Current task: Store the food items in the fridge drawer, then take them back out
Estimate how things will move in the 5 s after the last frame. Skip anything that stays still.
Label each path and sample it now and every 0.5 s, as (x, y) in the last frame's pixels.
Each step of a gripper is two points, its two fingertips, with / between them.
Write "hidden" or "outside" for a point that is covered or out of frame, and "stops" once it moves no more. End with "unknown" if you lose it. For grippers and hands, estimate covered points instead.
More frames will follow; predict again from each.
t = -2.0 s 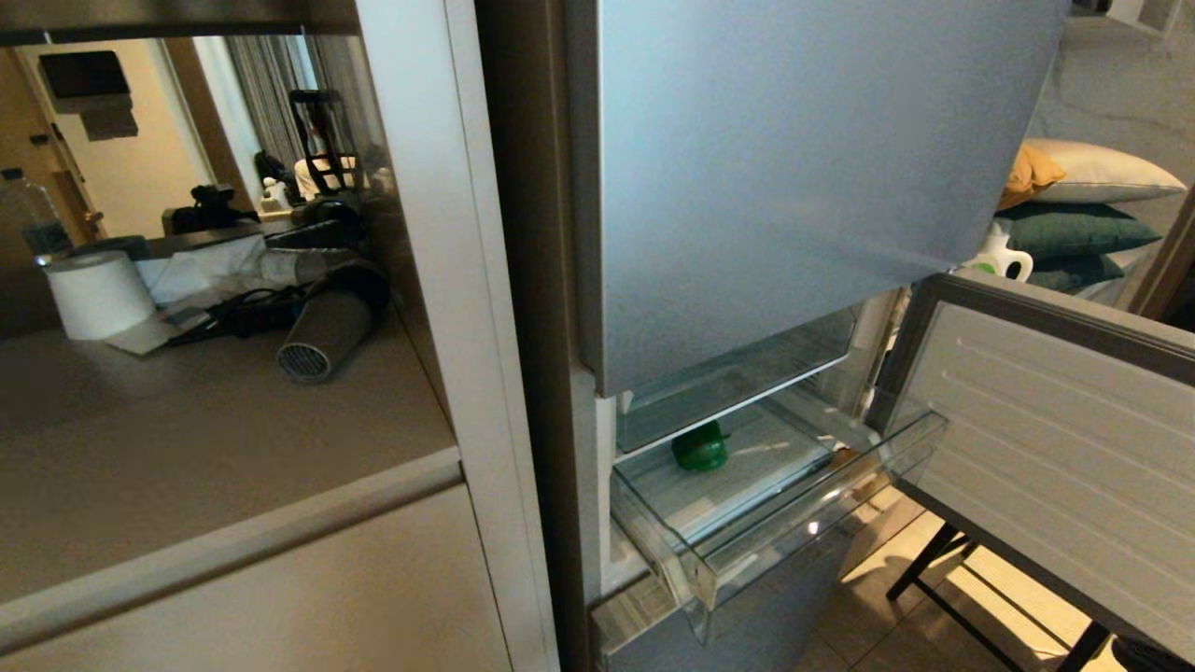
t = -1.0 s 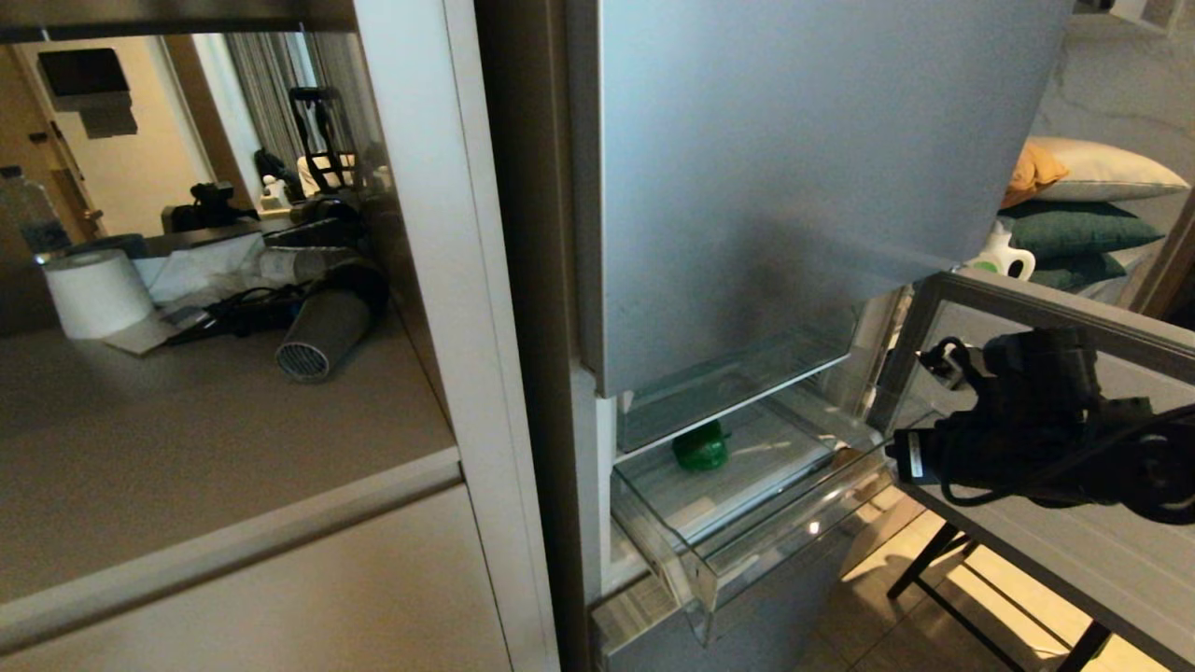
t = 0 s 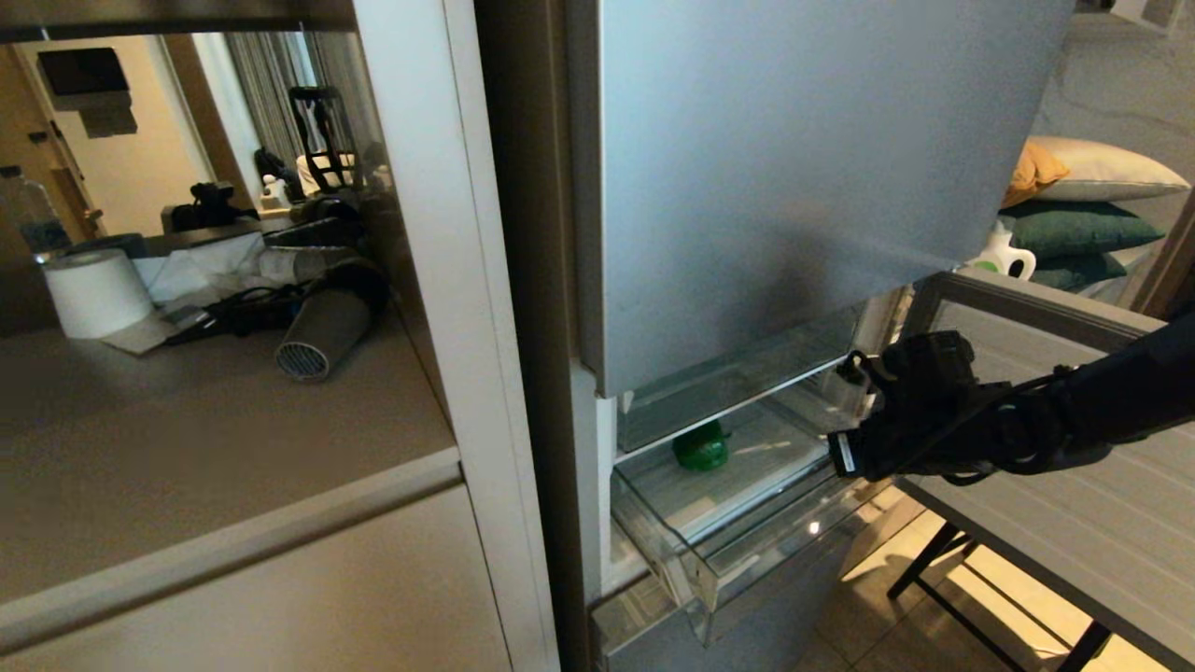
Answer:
green bell pepper: (702, 444) (714, 454) (724, 465) (732, 470) stops
clear plastic fridge drawer: (752, 495) (770, 509) (786, 521) (794, 526) stops
right gripper: (822, 463)/(829, 457) (836, 481)/(844, 475) (857, 498)/(864, 493) (868, 491)/(876, 486) (871, 497)/(878, 492) (879, 508)/(887, 502) (875, 495)/(882, 489) (847, 469)/(854, 464) (813, 458)/(820, 454) (780, 457)/(786, 453) (754, 465)/(761, 455)

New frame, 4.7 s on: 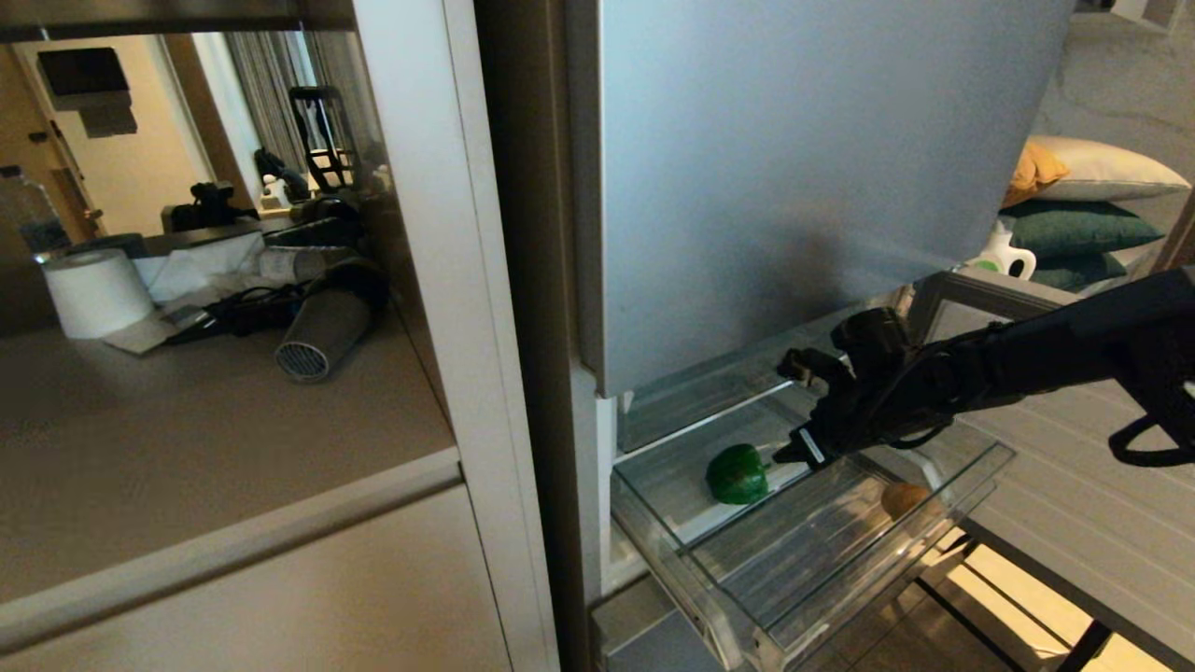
right gripper: (769, 459)/(775, 455) (746, 468)/(754, 455) (738, 474)/(745, 455) (731, 481)/(737, 454) (724, 486)/(731, 455) (721, 487)/(732, 457) (731, 497)/(743, 467) stops

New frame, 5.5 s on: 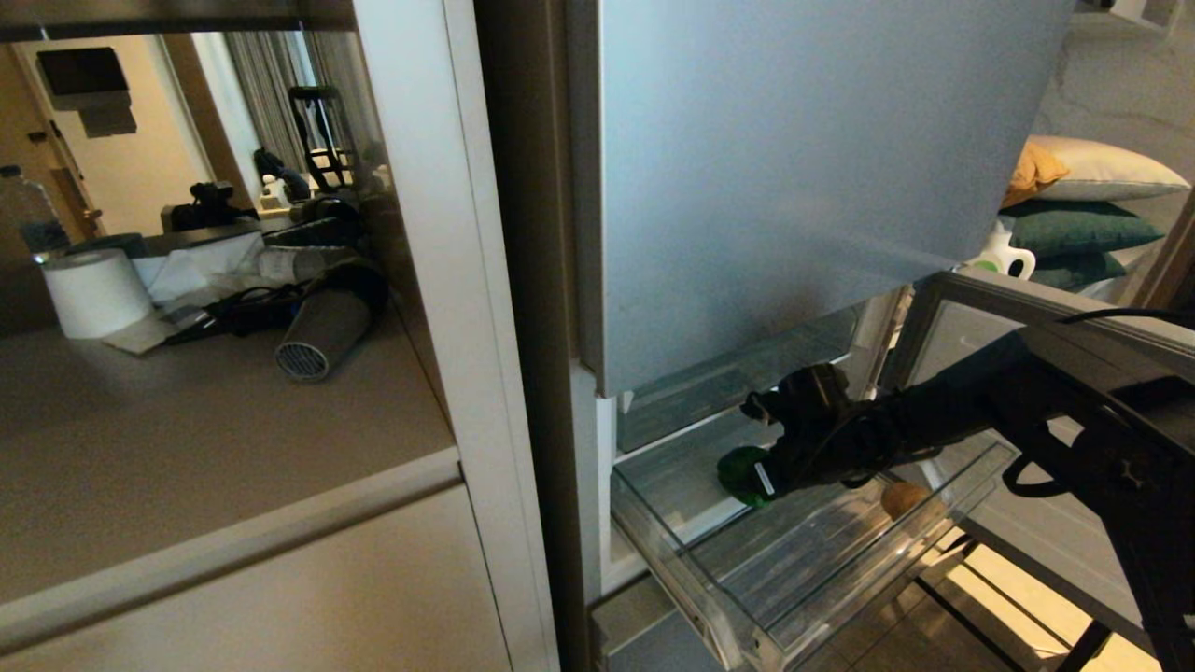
green bell pepper: (747, 474) (755, 476) (772, 476) (792, 476) (821, 480) (918, 514) (968, 539) (997, 561) (1027, 583) (1008, 608) (906, 562)
clear plastic fridge drawer: (799, 530) (799, 530) (799, 530) (799, 530) (799, 530) (799, 530) (858, 545) (931, 563) (1004, 582) (1079, 607) (1081, 609)
right gripper: (734, 491)/(749, 461) (743, 491)/(758, 461) (756, 493)/(777, 459) (769, 495)/(799, 456) (792, 502)/(832, 458) (887, 547)/(939, 494) (938, 577)/(999, 522) (968, 601)/(1032, 547) (997, 624)/(1065, 572) (983, 659)/(1049, 584) (886, 618)/(941, 522)

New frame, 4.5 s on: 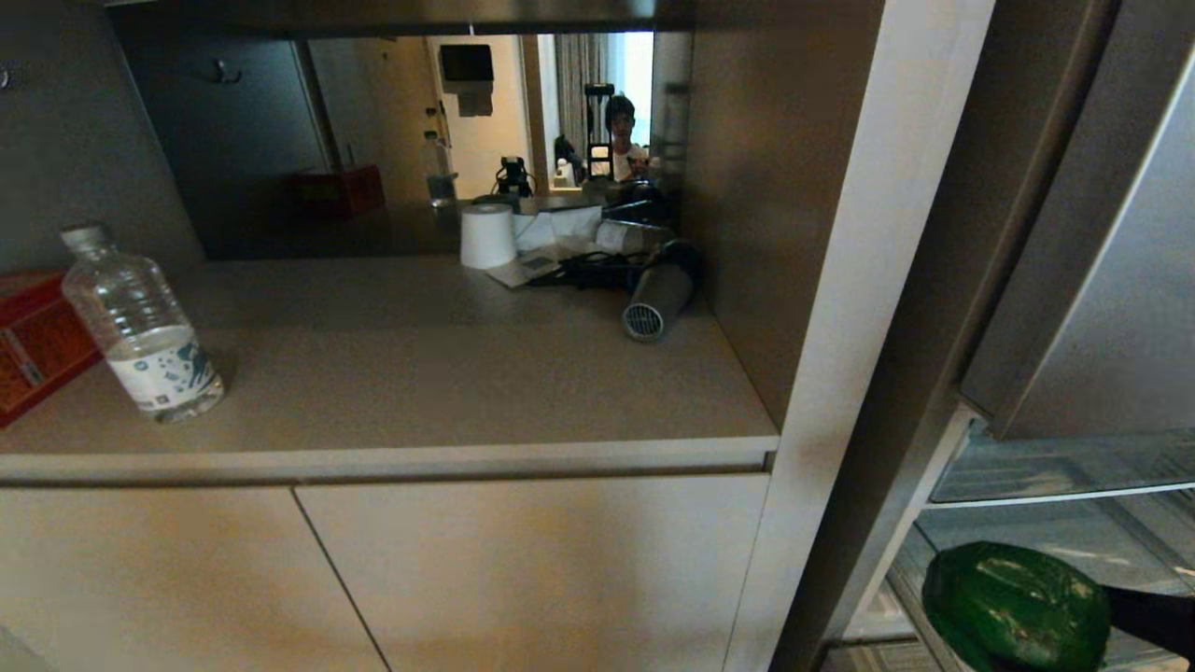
green bell pepper: (1014, 610) (920, 570) (708, 441) (639, 364) (625, 349) (625, 349) (625, 351) stops
right gripper: (988, 661)/(1055, 588) (900, 627)/(956, 530) (682, 485)/(732, 414) (610, 392)/(657, 351) (596, 372)/(642, 338) (596, 370)/(642, 338) (593, 369)/(649, 335) (587, 367)/(662, 329) (676, 417)/(768, 394) (847, 513)/(955, 521) (977, 578)/(1111, 610)

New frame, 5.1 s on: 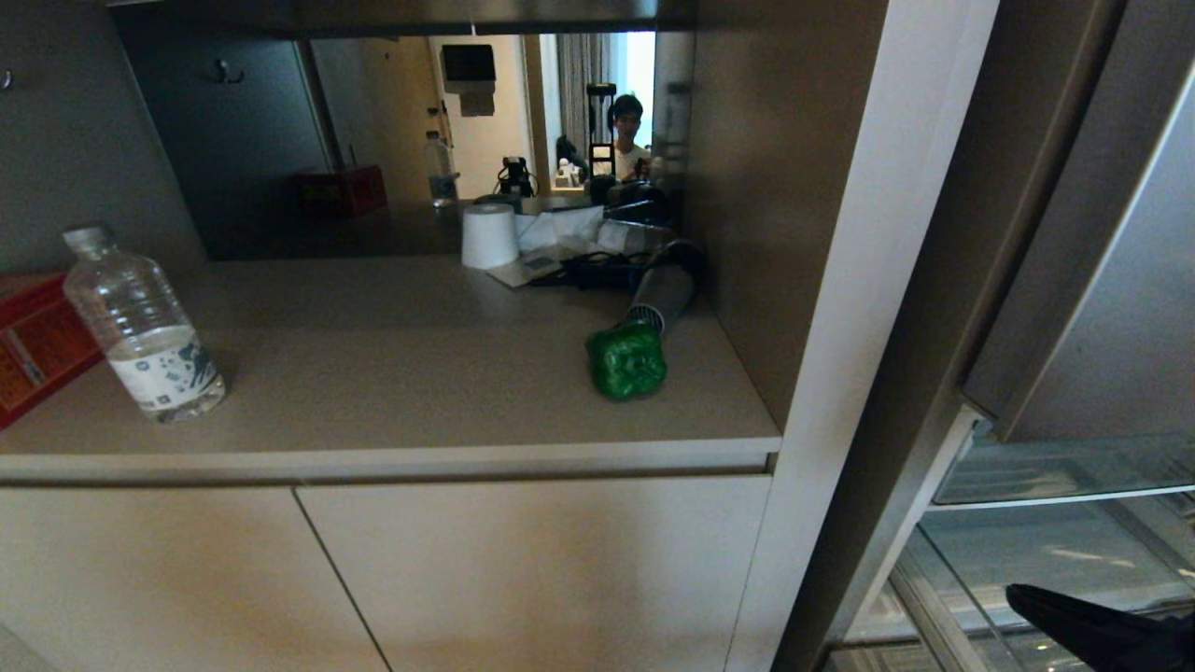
green bell pepper: (625, 360) (564, 366) (360, 396) (145, 454) (136, 459) stops
clear plastic fridge drawer: (1081, 609) (1039, 593) (878, 554) (720, 523) stops
brown kiwi: hidden hidden (991, 537) (827, 482) stops
right gripper: (1006, 592)/(1148, 629) (1037, 605)/(1173, 642) (1044, 602)/(1170, 636) (1040, 581)/(1145, 598) (988, 504)/(1031, 500) (944, 460)/(968, 453) (905, 438)/(921, 430) (884, 435)/(898, 428) (868, 430)/(881, 424) (853, 428)/(864, 422) (850, 426)/(860, 420)

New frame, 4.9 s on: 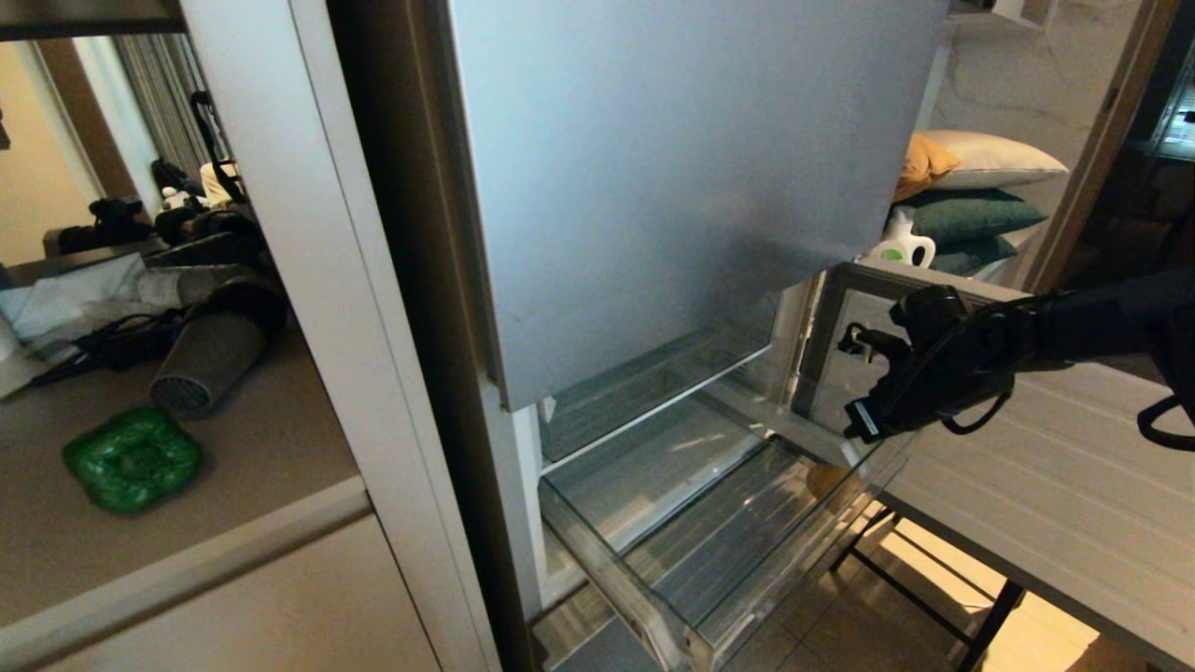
green bell pepper: (133, 459) (133, 459) (133, 459) (280, 417) (329, 403) stops
clear plastic fridge drawer: (717, 523) (717, 523) (713, 521) (818, 539) (853, 545) stops
brown kiwi: (827, 482) (827, 482) (823, 480) (930, 515) (965, 526) stops
right gripper: (844, 435)/(855, 429) (866, 404)/(876, 398) (896, 414)/(906, 411) (914, 428)/(925, 425) (945, 452)/(955, 448) (942, 478)/(954, 471) (936, 490)/(970, 479) (932, 505)/(992, 490) (932, 519)/(1002, 506) stops

